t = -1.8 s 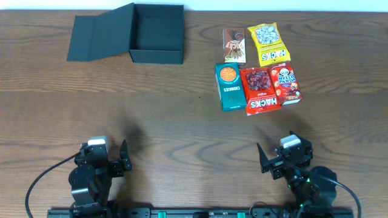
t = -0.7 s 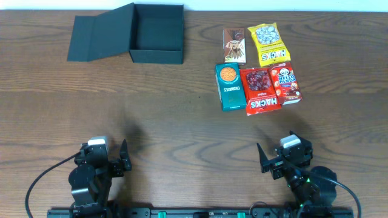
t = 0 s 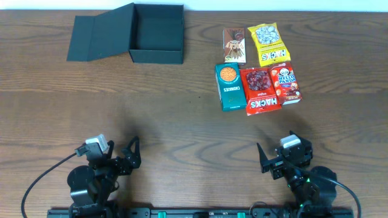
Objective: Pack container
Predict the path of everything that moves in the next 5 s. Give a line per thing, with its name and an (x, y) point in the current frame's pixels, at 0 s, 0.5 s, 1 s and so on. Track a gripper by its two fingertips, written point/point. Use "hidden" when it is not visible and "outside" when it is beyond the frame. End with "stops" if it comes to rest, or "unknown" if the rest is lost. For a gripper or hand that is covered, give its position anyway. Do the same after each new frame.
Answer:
dark green box with hinged lid: (130, 35) (130, 35) (130, 35) (130, 35) (130, 35) (136, 31) (156, 39) (173, 60) (180, 78) stops
robot's left gripper: (114, 142)/(137, 137) (110, 123)/(129, 116) (107, 77)/(124, 59) (133, 55)/(144, 31) (145, 61)/(149, 43) (147, 54)/(147, 53) (139, 53)/(139, 53) (148, 76)/(149, 76) (147, 93)/(157, 93) (144, 83)/(170, 82) (135, 31)/(164, 31)

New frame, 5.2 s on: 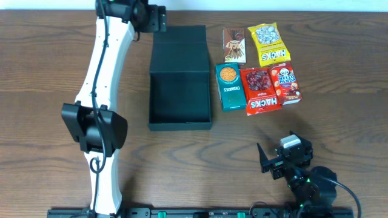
teal Chunkies cookie box: (230, 87) (230, 87) (230, 87) (230, 87) (230, 87) (230, 87) (228, 88) (228, 88) (219, 83) (209, 76) (198, 69)
robot's left gripper: (129, 23)/(158, 21) (110, 22)/(139, 18) (108, 16)/(138, 11) (109, 19)/(138, 15) (109, 20)/(138, 15) (109, 22)/(138, 18) (109, 23)/(138, 18) (109, 23)/(138, 18) (109, 23)/(138, 18) (101, 24)/(130, 20) (88, 33)/(117, 25)
robot's right gripper: (258, 144)/(289, 132) (259, 149)/(300, 125) (284, 106)/(325, 93) (251, 40)/(280, 38) (218, 76)/(243, 73) (220, 84)/(244, 80) (210, 86)/(233, 80) (215, 90)/(233, 83) (219, 89)/(232, 84) (219, 64)/(233, 59) (189, 64)/(204, 62)

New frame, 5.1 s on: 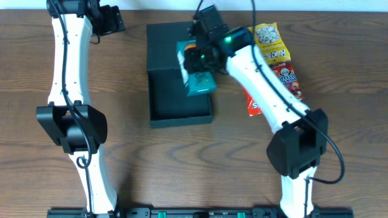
teal Chunkies cookie box: (196, 68) (186, 87) (194, 100) stops
brown Pocky box: (234, 46) (234, 46) (234, 46) (234, 46) hidden (234, 46) (234, 46) (234, 46) (234, 45) (225, 44) (187, 80)
robot's right gripper: (182, 67)/(198, 66) (178, 85)/(192, 84) (180, 97)/(207, 96) (189, 86)/(194, 85) (224, 39)/(253, 40) (227, 38)/(253, 37) (225, 47)/(250, 46) (225, 51)/(245, 50) (226, 49)/(243, 48) (215, 44)/(233, 43) (180, 89)/(197, 84)

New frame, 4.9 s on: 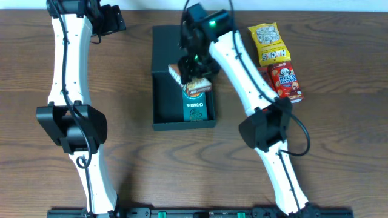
brown Pocky box: (190, 77) (179, 94) (174, 104) (174, 104) (174, 104) (174, 104) (171, 104) (168, 103) stops
robot's right gripper: (183, 83)/(200, 79) (168, 97)/(189, 90) (176, 97)/(182, 95) (201, 86)/(201, 86) (218, 85)/(218, 85) (203, 111)/(203, 111) (187, 120)/(187, 120) (183, 118)/(183, 118) (238, 68)/(242, 65) (278, 65)/(306, 55) (273, 85)/(297, 73)

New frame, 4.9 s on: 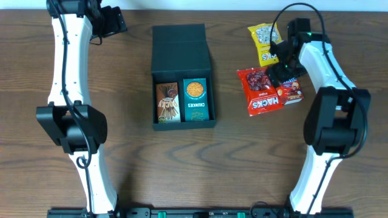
red Hello Panda box: (286, 83) (286, 84) (284, 82) (255, 59) (204, 75) (202, 85) (199, 94) (198, 98) stops
robot's right gripper: (273, 84)/(298, 72) (276, 86)/(295, 77) (273, 83)/(290, 75) (242, 56)/(260, 48) (189, 76)/(206, 68) (188, 90)/(204, 86) (186, 98)/(211, 91) (192, 56)/(222, 48) (269, 11)/(298, 10) (257, 33)/(283, 30) (258, 41)/(275, 39)

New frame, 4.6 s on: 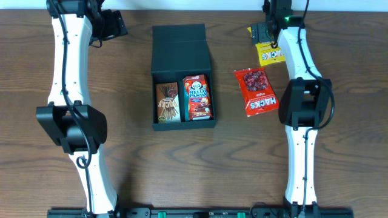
yellow Hacks candy bag: (269, 44) (267, 43) (265, 41) (231, 36) (193, 60) (177, 83) (175, 92) (173, 100) (172, 104) stops
red Hacks candy bag: (258, 91) (258, 91) (258, 91) (258, 91) (258, 91) (258, 91) (258, 91) (258, 91) (257, 91) (255, 91) (245, 88)
robot's left gripper: (92, 42)/(120, 32) (92, 42)/(120, 32) (92, 42)/(120, 32) (92, 39)/(120, 29) (76, 41)/(104, 29) (67, 44)/(94, 30) stops
robot's right gripper: (257, 34)/(282, 31) (260, 41)/(272, 40) (261, 40)/(262, 40) (228, 35)/(229, 35) (186, 64)/(187, 64) (171, 95)/(172, 95) (154, 99)/(177, 94) (209, 49)/(242, 37) (259, 75)/(284, 73) (252, 88)/(265, 87) (251, 81)/(251, 81)

